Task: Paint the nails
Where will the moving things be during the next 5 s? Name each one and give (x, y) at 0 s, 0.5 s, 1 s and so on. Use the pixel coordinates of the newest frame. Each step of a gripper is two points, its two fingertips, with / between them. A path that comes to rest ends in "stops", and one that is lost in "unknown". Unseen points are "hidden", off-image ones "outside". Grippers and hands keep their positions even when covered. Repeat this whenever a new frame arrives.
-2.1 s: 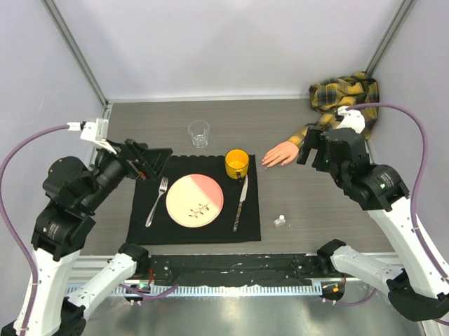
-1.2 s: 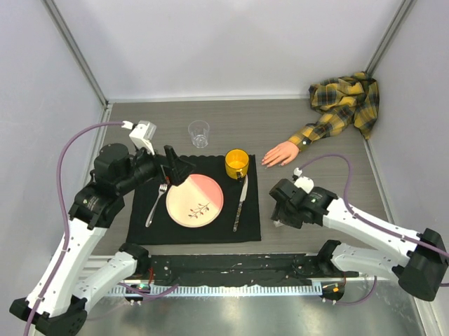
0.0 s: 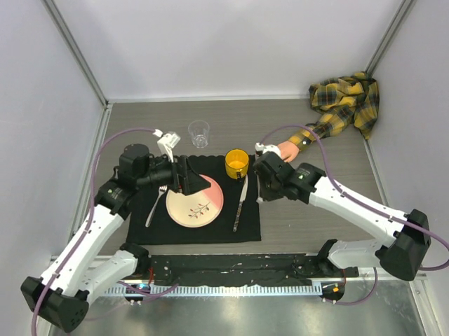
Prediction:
clear nail polish bottle: (261, 200) (232, 219) (227, 218) (227, 217) (226, 208) (220, 190) (210, 184) (206, 182) (209, 186) (214, 195) (205, 189)
white brush cap: (265, 195) (237, 213) (234, 210) (233, 209) (231, 201) (224, 182) (215, 176) (211, 175) (213, 177) (216, 185) (208, 179)
robot's left gripper: (198, 178)/(210, 183) (218, 195)/(220, 204) (227, 214)/(223, 225) (230, 218)/(226, 226) (230, 216)/(229, 219) (219, 188)/(221, 191) (210, 185)/(213, 189) (207, 181)/(210, 185) (207, 181)/(211, 184) (220, 204)/(220, 208) (208, 184)/(210, 188)
robot's right gripper: (264, 195)/(266, 194) (237, 212)/(237, 209) (234, 211)/(233, 208) (232, 209)/(232, 206) (232, 208)/(232, 198) (228, 175)/(246, 172) (213, 170)/(224, 170) (205, 174)/(214, 174) (207, 172)/(212, 172) (212, 197)/(212, 195) (206, 184)/(215, 176)

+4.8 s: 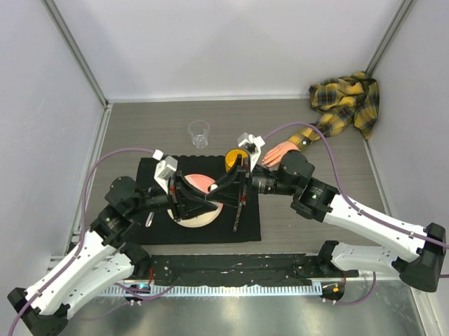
clear nail polish bottle: (211, 199) (198, 176) (194, 176) (204, 194) (209, 194) (201, 181) (200, 187) (205, 202) (202, 192) (204, 194) (210, 210)
white brush cap: (213, 188) (202, 167) (199, 168) (205, 183) (209, 183) (203, 173) (201, 178) (204, 191) (204, 183) (205, 184) (208, 197)
robot's left gripper: (216, 200)/(216, 205) (200, 175)/(204, 179) (197, 177)/(200, 181) (204, 188)/(207, 192) (214, 199)/(215, 204) (204, 182)/(208, 187) (202, 184)/(205, 188) (213, 216)/(213, 221) (205, 189)/(207, 194) (202, 186)/(205, 190) (204, 191)/(207, 196)
robot's right gripper: (207, 195)/(208, 188) (202, 175)/(215, 170) (193, 168)/(200, 166) (198, 179)/(199, 177) (203, 194)/(204, 186) (204, 180)/(218, 172) (195, 174)/(199, 172) (198, 207)/(198, 204) (202, 185)/(210, 176) (196, 183)/(206, 176) (196, 184)/(199, 181)

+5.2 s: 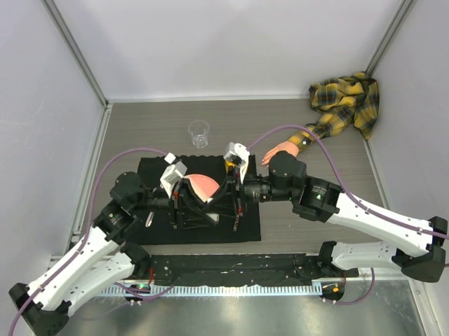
clear nail polish bottle: (213, 216) (206, 195) (201, 186) (201, 190) (202, 223) (199, 193) (203, 196) (209, 209) (204, 204) (198, 184) (194, 181)
white brush cap: (210, 202) (206, 186) (204, 178) (202, 181) (200, 210) (199, 185) (202, 186) (207, 197) (206, 195) (199, 174) (196, 171)
robot's left gripper: (217, 216)/(216, 221) (212, 199)/(213, 204) (204, 188)/(208, 193) (205, 191)/(208, 195) (207, 227)/(205, 233) (204, 194)/(206, 200) (203, 191)/(205, 196) (213, 210)/(213, 216) (210, 208)/(210, 214) (202, 183)/(205, 188) (199, 181)/(202, 186)
robot's right gripper: (202, 209)/(203, 205) (196, 207)/(203, 188) (198, 184)/(211, 175) (201, 181)/(202, 180) (195, 219)/(195, 216) (201, 197)/(212, 184) (196, 183)/(205, 175) (201, 201)/(202, 198) (201, 207)/(204, 192) (205, 176)/(218, 166) (191, 175)/(202, 167)

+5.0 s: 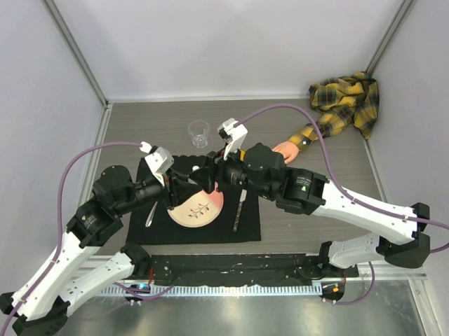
clear nail polish bottle: (194, 181) (200, 202) (202, 209) (200, 202) (199, 196) (205, 216) (202, 202) (200, 188) (202, 200) (207, 222) (205, 210)
white brush cap: (196, 171) (199, 190) (203, 199) (201, 192) (199, 187) (203, 202) (202, 190) (201, 177) (202, 188) (205, 207) (204, 196)
robot's left gripper: (199, 181)/(202, 186) (207, 195)/(209, 200) (210, 212)/(209, 218) (203, 188)/(205, 193) (201, 187)/(204, 192) (210, 221)/(208, 227) (209, 201)/(210, 207) (204, 187)/(207, 192) (204, 186)/(206, 191) (211, 222)/(208, 228) (211, 203)/(211, 209)
robot's right gripper: (191, 175)/(202, 167) (198, 183)/(199, 181) (200, 214)/(199, 202) (204, 185)/(215, 171) (191, 180)/(197, 175) (197, 215)/(196, 212) (201, 199)/(207, 182) (202, 180)/(212, 170) (196, 176)/(198, 174) (197, 217)/(196, 213) (199, 201)/(205, 181)

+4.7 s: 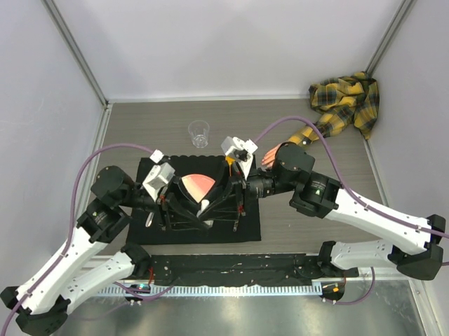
clear nail polish bottle: (206, 220) (203, 199) (201, 189) (202, 209) (201, 210) (198, 194) (197, 194) (197, 194) (198, 194) (198, 197) (199, 201)
white brush cap: (205, 205) (203, 187) (201, 177) (201, 196) (202, 200) (199, 185) (199, 185) (199, 185) (199, 185) (199, 187) (201, 190)
robot's left gripper: (211, 218)/(208, 225) (207, 195)/(209, 201) (205, 188)/(207, 193) (212, 211)/(212, 217) (208, 211)/(208, 218) (201, 192)/(203, 198) (200, 194)/(202, 200) (200, 194)/(203, 200) (201, 195)/(203, 200) (202, 196)/(204, 201) (202, 202)/(204, 207)
robot's right gripper: (199, 215)/(197, 206) (203, 189)/(215, 173) (197, 183)/(205, 174) (201, 200)/(201, 198) (197, 212)/(198, 197) (209, 186)/(220, 170) (195, 186)/(205, 175) (195, 187)/(201, 180) (195, 187)/(199, 182) (198, 184)/(200, 181) (198, 188)/(200, 184)

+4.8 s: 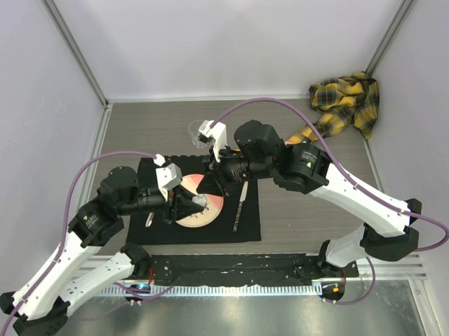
clear nail polish bottle: (199, 201) (199, 201) (199, 202) (199, 202) (199, 202) (199, 202) (197, 199) (198, 182) (210, 155) (216, 154) (215, 157)
white brush cap: (201, 190) (200, 189) (200, 189) (201, 188) (203, 186) (204, 186) (209, 183) (238, 174) (289, 167) (291, 172) (286, 168)
robot's left gripper: (203, 201)/(204, 207) (202, 202)/(204, 208) (202, 202)/(204, 208) (202, 202)/(204, 208) (202, 202)/(203, 208) (202, 202)/(203, 208) (202, 201)/(204, 207) (195, 183)/(198, 188) (214, 154)/(218, 159) (217, 156)/(221, 160) (215, 158)/(219, 162)
robot's right gripper: (199, 188)/(201, 185) (198, 188)/(200, 184) (199, 187)/(200, 184) (200, 186)/(202, 183) (201, 186)/(203, 182) (202, 185)/(204, 181) (204, 184)/(205, 181) (238, 163)/(241, 161) (295, 164)/(298, 165) (290, 166)/(293, 168) (288, 164)/(291, 164)

